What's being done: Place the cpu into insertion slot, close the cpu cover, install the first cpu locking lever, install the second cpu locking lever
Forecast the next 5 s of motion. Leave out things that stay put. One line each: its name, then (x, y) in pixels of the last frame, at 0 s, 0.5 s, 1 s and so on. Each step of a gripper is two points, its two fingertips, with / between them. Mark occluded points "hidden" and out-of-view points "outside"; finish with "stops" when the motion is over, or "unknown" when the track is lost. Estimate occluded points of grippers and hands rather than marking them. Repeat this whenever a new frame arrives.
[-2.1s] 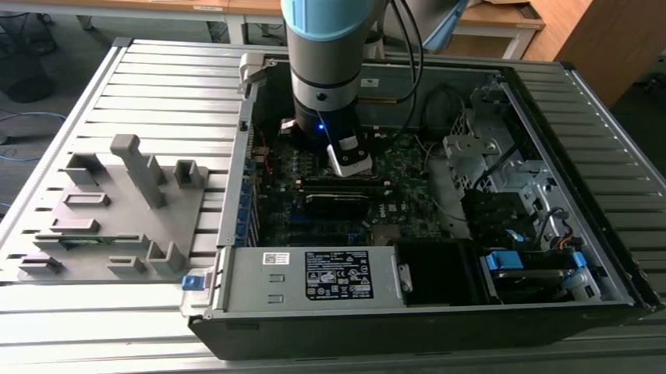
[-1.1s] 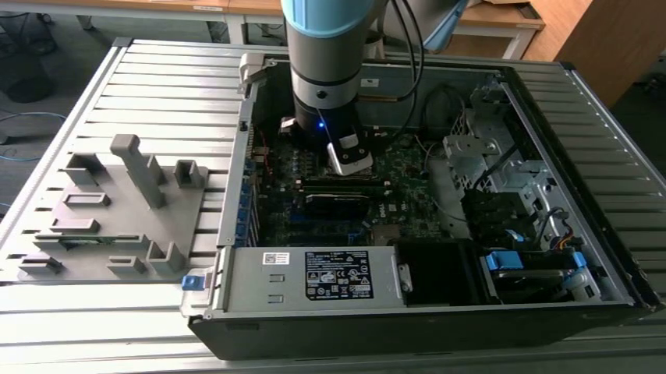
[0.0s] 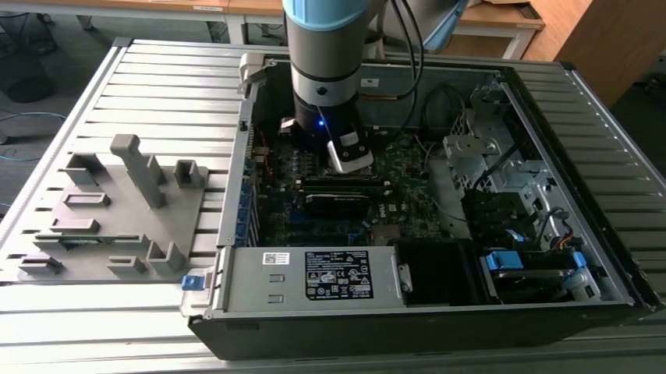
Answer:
gripper: (328, 164)/(328, 164) (328, 163)/(328, 163) (328, 159)/(328, 159) (328, 159)/(328, 159) (331, 158)/(330, 158) (336, 157)/(336, 157) (343, 156)/(343, 156) (346, 156)/(346, 156) (350, 155)/(349, 155) stops

